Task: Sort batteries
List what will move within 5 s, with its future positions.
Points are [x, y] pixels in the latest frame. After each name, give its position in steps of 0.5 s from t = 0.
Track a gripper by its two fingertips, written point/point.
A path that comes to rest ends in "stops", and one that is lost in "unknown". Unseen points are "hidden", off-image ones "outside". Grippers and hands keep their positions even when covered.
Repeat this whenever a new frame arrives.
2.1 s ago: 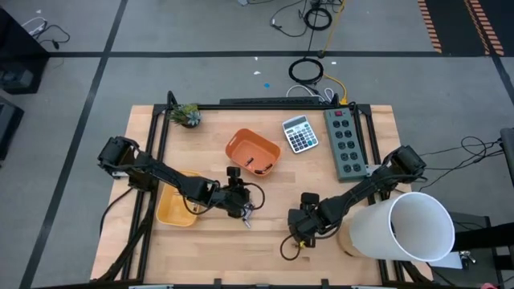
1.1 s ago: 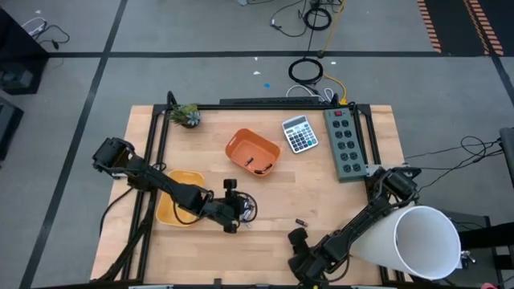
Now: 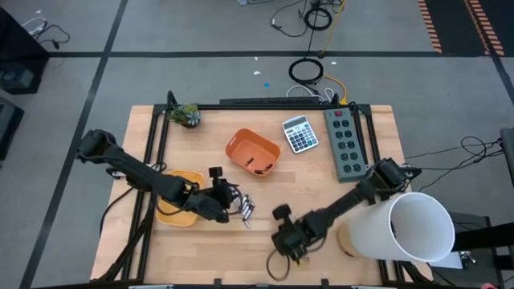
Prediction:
silver battery: [238, 194] [238, 194] [238, 194] [238, 194] [238, 194] [238, 194] [238, 195] [239, 196] hidden hidden [187, 212]
robot's left gripper: [239, 186]/[240, 194] [232, 171]/[233, 179] [234, 177]/[234, 184] [234, 174]/[235, 182] [237, 183]/[237, 191] [233, 187]/[232, 195] [238, 186]/[236, 196] [238, 191]/[237, 197] [218, 190]/[218, 192] [177, 188]/[181, 198] [229, 191]/[230, 202]
robot's right gripper: [279, 231]/[279, 231] [266, 194]/[266, 194] [254, 161]/[254, 161] [264, 155]/[262, 147] [278, 195]/[275, 186] [273, 206]/[271, 196] stops

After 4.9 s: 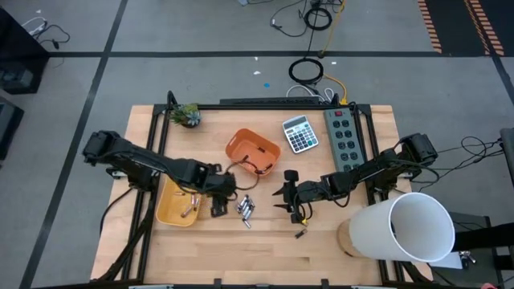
silver battery: [244, 201] hidden hidden hidden hidden [250, 194] [251, 193] hidden hidden hidden [251, 193]
robot's left gripper: [227, 190]/[228, 201] [235, 198]/[234, 209] [237, 199]/[238, 209] [238, 193]/[242, 203] [241, 192]/[241, 203] [233, 188]/[231, 199] [240, 188]/[238, 199] [242, 185]/[241, 196] [243, 188]/[242, 199] [246, 208]/[243, 219] [253, 222]/[249, 231]

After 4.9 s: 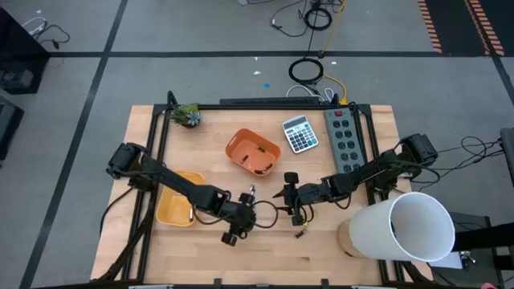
silver battery: [191, 215] [191, 215] [191, 215] [191, 214] [185, 212] [172, 212] stops
robot's left gripper: [253, 221]/[249, 230] [251, 223]/[247, 231] [246, 226]/[245, 227] [228, 215]/[227, 216] [192, 194]/[192, 200] [226, 195]/[226, 204] [239, 187]/[239, 195] [241, 191]/[240, 199] [241, 196]/[241, 199] [222, 194]/[222, 195] [178, 187]/[178, 189]

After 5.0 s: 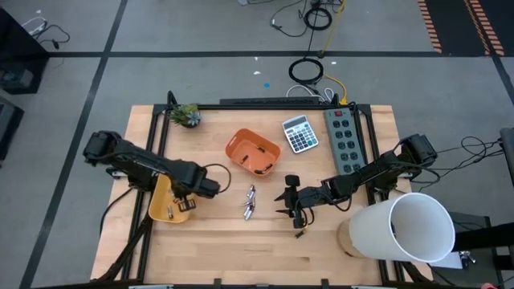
silver battery: [248, 214] [248, 214] [248, 214] [252, 216] [257, 217] [260, 219] [262, 221] [265, 224] [252, 216] [239, 202] [237, 197]
robot's left gripper: [178, 187]/[178, 189] [190, 187]/[191, 194] [244, 194]/[244, 201] [244, 201]/[244, 207] [244, 202]/[245, 206] [236, 203]/[236, 204] [191, 194]/[191, 195] [177, 193]/[178, 194] [199, 190]/[199, 191] [214, 188]/[216, 198] [233, 189]/[232, 195]
robot's right gripper: [275, 210]/[274, 201] [275, 210]/[274, 201] [276, 210]/[274, 200] [276, 210]/[274, 201] [276, 210]/[274, 201] [272, 223]/[270, 214] [269, 228]/[266, 219] [267, 223]/[267, 222] [255, 217]/[255, 216] [235, 199]/[235, 197] [238, 198]/[237, 197]

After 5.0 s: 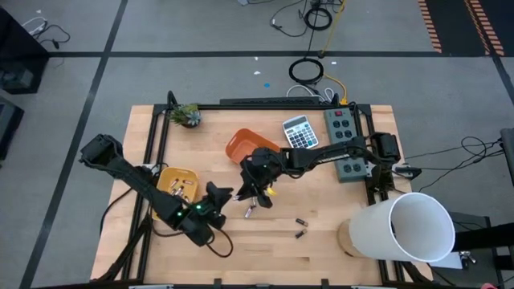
silver battery: [237, 197] [238, 195] [240, 191] hidden hidden [171, 205] [171, 205] [171, 205] [171, 205] [171, 205] hidden
robot's left gripper: [233, 189]/[232, 195] [239, 190]/[237, 195] [238, 190]/[237, 192] [185, 194]/[185, 197] [171, 186]/[175, 198] [231, 194]/[233, 206] [247, 203]/[251, 215] [247, 204]/[250, 213] [237, 199]/[237, 201] [179, 183]/[182, 187] [211, 183]/[215, 192]
robot's right gripper: [238, 198]/[237, 197] [237, 195]/[237, 193] [238, 198]/[236, 191] [245, 193]/[244, 184] [254, 197]/[251, 189] [268, 205]/[265, 197] [273, 201]/[271, 193] [278, 202]/[277, 194] [272, 203]/[271, 194] [272, 203]/[271, 194] [267, 204]/[265, 195]

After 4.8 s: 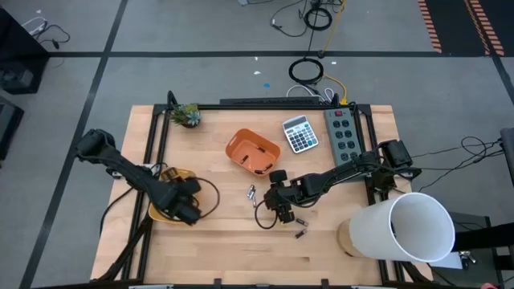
silver battery: [251, 193] hidden hidden hidden hidden hidden hidden hidden [172, 197] stops
slim silver battery: [253, 189] hidden hidden hidden [259, 201] [258, 200] [257, 192] [250, 182] [243, 177] hidden hidden
robot's left gripper: [182, 184]/[187, 193] [236, 179]/[241, 188] [249, 180]/[254, 189] [247, 183]/[252, 191] [246, 188]/[247, 191] [241, 187]/[241, 189] [190, 188]/[191, 190] [173, 190]/[179, 198] [217, 173]/[222, 182] [235, 168]/[240, 177] [240, 179]/[240, 180]
robot's right gripper: [271, 203]/[269, 194] [266, 206]/[265, 197] [267, 207]/[266, 198] [267, 206]/[266, 197] [263, 211]/[262, 202] [259, 209]/[258, 200] [259, 201]/[259, 195] [259, 201]/[259, 194] [260, 203]/[258, 196] stops

